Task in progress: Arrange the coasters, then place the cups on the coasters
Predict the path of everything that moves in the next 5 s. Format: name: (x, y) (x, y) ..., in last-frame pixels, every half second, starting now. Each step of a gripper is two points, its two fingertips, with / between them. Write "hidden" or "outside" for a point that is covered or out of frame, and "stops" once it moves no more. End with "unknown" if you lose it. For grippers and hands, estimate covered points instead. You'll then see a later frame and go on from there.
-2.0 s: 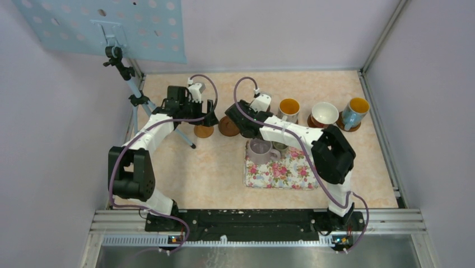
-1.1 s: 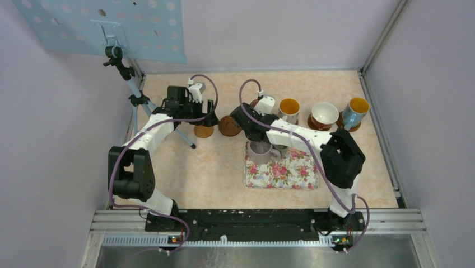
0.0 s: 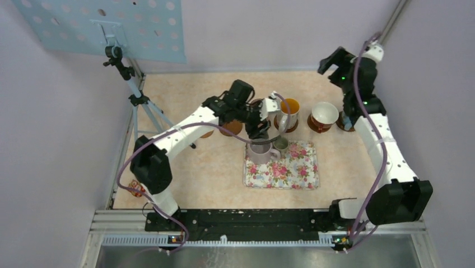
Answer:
robot's left gripper: (267, 125)/(269, 138) (285, 137)/(285, 142) (281, 142)/(281, 146) (282, 152)/(281, 157) (276, 158)/(276, 163) (261, 168)/(260, 173) (247, 167)/(246, 177) (237, 141)/(243, 154) (244, 151)/(251, 164) (245, 153)/(250, 162) (246, 155)/(248, 158)
robot's right gripper: (322, 61)/(342, 72) (336, 73)/(352, 87) (338, 75)/(353, 90) (342, 75)/(356, 90) (342, 76)/(355, 91) (341, 78)/(354, 93) (339, 78)/(352, 93) (338, 79)/(350, 94) (338, 82)/(350, 97) stops

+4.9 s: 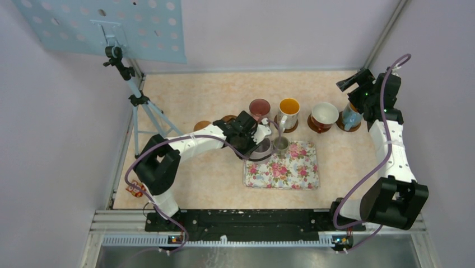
lavender mug: (260, 151) (252, 147) (231, 133) (226, 112) (227, 113) (229, 117) stops
robot's left gripper: (246, 155)/(248, 157) (239, 148)/(241, 151) (219, 134)/(221, 135) (216, 118)/(219, 120) (218, 118)/(221, 119) (219, 122)/(222, 124) (220, 125)/(222, 127) (221, 125)/(223, 126) (219, 122)/(225, 126) (222, 126)/(227, 130) (223, 128)/(227, 131)

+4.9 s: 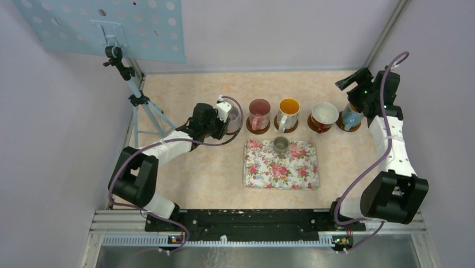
robot's left gripper: (223, 127)/(227, 131) (224, 128)/(227, 131) (224, 128)/(229, 132) (219, 118)/(229, 124) (244, 114)/(252, 124) (267, 146)/(278, 161) (276, 144)/(289, 155) (274, 142)/(286, 151) (276, 144)/(288, 154) (273, 145)/(285, 154) (274, 147)/(282, 152)
robot's right gripper: (338, 83)/(350, 98) (338, 83)/(350, 98) (338, 83)/(350, 98) (338, 83)/(350, 98) (336, 85)/(348, 100) (336, 89)/(348, 103) (339, 88)/(351, 103) (339, 90)/(351, 104) stops

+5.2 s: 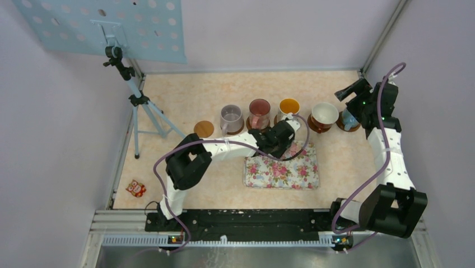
small grey-green cup: hidden (283, 143) (286, 130) (243, 95) (213, 104) (206, 116) (205, 121) (204, 126) stops
robot's left gripper: (275, 147)/(281, 152) (277, 150)/(277, 150) (277, 134)/(277, 134) (239, 98)/(239, 98) (206, 112)/(206, 112) (202, 124)/(202, 124) (202, 129)/(202, 129) (202, 131)/(202, 131) (200, 132)/(201, 132) (197, 131)/(202, 132) (194, 130)/(201, 132)

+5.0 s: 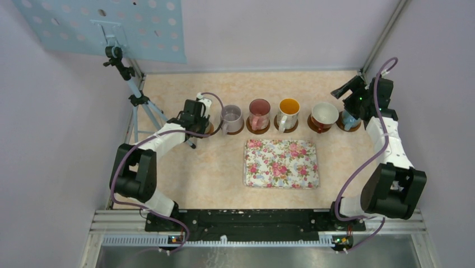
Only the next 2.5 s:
robot's left gripper: (194, 130)/(201, 132) (196, 127)/(203, 130) (211, 120)/(219, 126) (225, 100)/(239, 114) (227, 107)/(241, 121) (218, 124)/(233, 135)
robot's right gripper: (333, 93)/(346, 107) (333, 93)/(345, 106) (328, 90)/(343, 101) (311, 99)/(329, 103) (297, 123)/(315, 118) (299, 132)/(319, 124)

